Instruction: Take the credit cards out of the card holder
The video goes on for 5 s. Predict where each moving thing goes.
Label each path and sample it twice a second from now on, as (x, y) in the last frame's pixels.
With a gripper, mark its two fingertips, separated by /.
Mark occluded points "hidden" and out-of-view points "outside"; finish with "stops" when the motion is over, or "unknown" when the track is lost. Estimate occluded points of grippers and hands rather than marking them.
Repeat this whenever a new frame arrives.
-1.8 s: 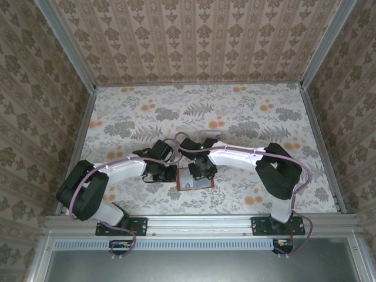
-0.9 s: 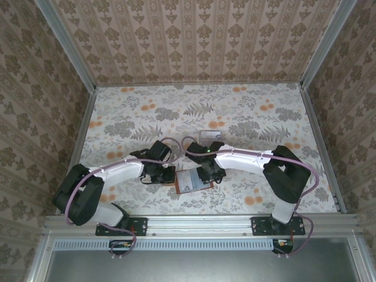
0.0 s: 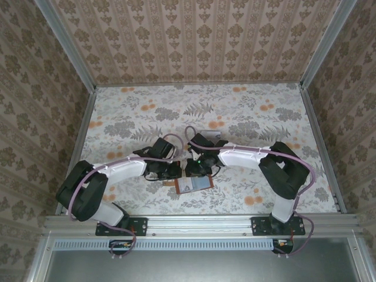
robot's right gripper: (188, 175)/(190, 175) (187, 176)/(190, 176) (186, 177)/(191, 177) (189, 176)/(194, 177) (190, 176)/(195, 176) (194, 176)/(199, 176) (191, 174)/(197, 174) (190, 176)/(196, 176) (192, 177)/(198, 177) (191, 177)/(195, 178) (192, 176)/(193, 177)

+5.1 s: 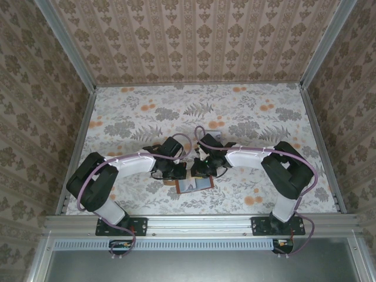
robot's left gripper: (184, 178)/(184, 178) (182, 178)/(182, 178) (179, 177)/(179, 177) (177, 178)/(177, 178) (177, 177)/(177, 177) (176, 176)/(176, 176) (175, 175)/(175, 175) (174, 175)/(174, 175) (174, 175)/(174, 175) (173, 177)/(173, 177) (170, 181)/(170, 181)
robot's right gripper: (192, 176)/(193, 176) (196, 173)/(197, 173) (203, 166)/(203, 166) (211, 158)/(212, 158) (218, 143)/(218, 143) (215, 133)/(215, 133) (212, 130)/(212, 130) (209, 131)/(209, 131) (209, 134)/(209, 132) (205, 136)/(206, 133) (191, 146)/(193, 144)

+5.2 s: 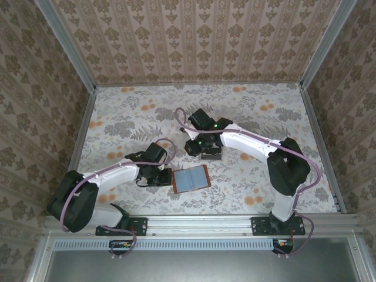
robot's left gripper: (169, 183)/(169, 183) (168, 182)/(168, 182) (168, 183)/(168, 183) (168, 184)/(168, 184) (168, 184)/(168, 184) (168, 182)/(168, 182) (158, 167)/(172, 165) (130, 154)/(151, 152) (109, 148)/(130, 147) (108, 136)/(129, 134) (115, 134)/(135, 134)
robot's right gripper: (188, 151)/(190, 150) (181, 166)/(183, 166) (178, 176)/(182, 176) (176, 182)/(181, 182) (180, 182)/(186, 181) (182, 178)/(189, 177) (209, 155)/(229, 155) (245, 143)/(267, 143) (255, 135)/(276, 135) (252, 131)/(272, 131) (252, 128)/(272, 128)

